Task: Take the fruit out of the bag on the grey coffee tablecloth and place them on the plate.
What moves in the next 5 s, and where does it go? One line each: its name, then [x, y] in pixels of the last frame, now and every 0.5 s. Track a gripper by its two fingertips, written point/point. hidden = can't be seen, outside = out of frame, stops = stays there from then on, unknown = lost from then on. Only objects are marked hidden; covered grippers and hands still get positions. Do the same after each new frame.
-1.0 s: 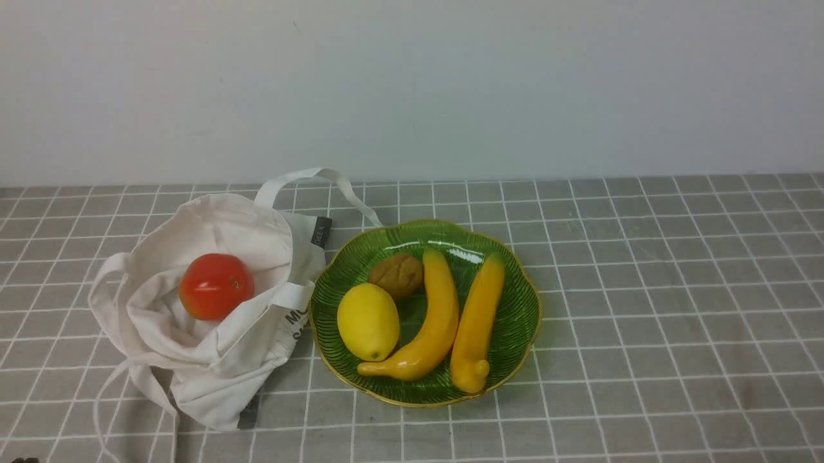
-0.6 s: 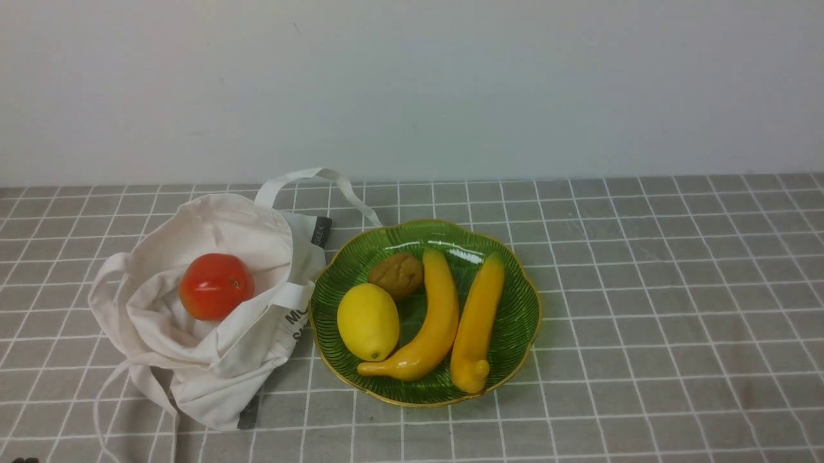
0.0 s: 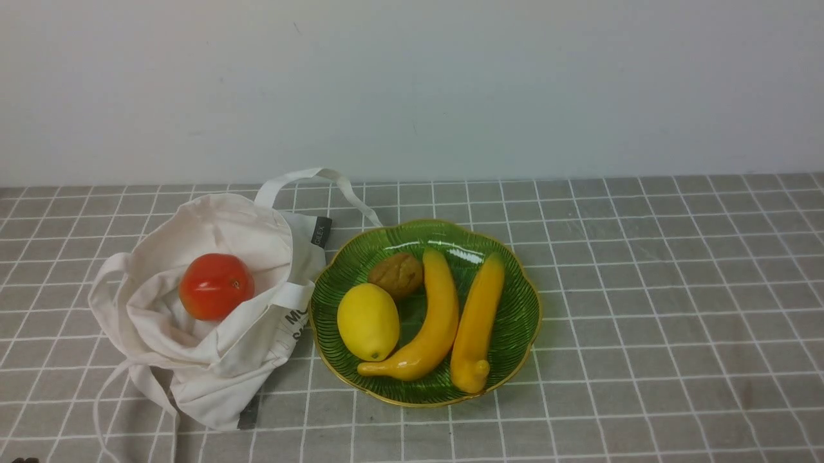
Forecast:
red tomato: [216, 287] [216, 287] [216, 287] [216, 287] [216, 287] [216, 287] [215, 287] [216, 284] [200, 252] [313, 253] [391, 273]
robot's left gripper: outside outside [120, 461]/[120, 461] [113, 447]/[113, 447] [111, 441]/[111, 441] [154, 288]/[173, 284] [172, 270]/[222, 263] [184, 276]/[230, 269] [176, 275]/[222, 269] [223, 217]/[272, 205] [387, 263]/[433, 266]

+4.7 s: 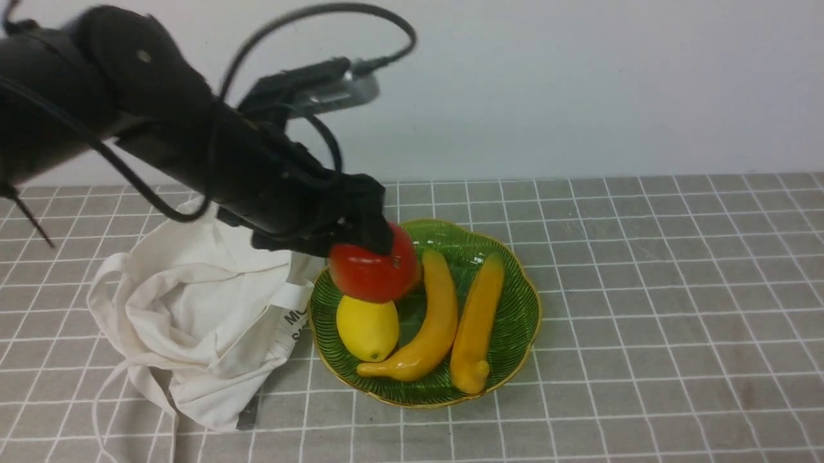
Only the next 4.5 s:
red tomato: [373, 261] [399, 279] [415, 290] stops
curved yellow banana: [427, 327] [435, 328] [441, 328] stops
robot's left gripper: [324, 245]/[373, 242] [388, 270]/[437, 272] [390, 262]/[449, 266] [333, 164]/[333, 164] [179, 307]/[179, 307] [152, 437]/[152, 437] [110, 441]/[110, 441] outside outside outside

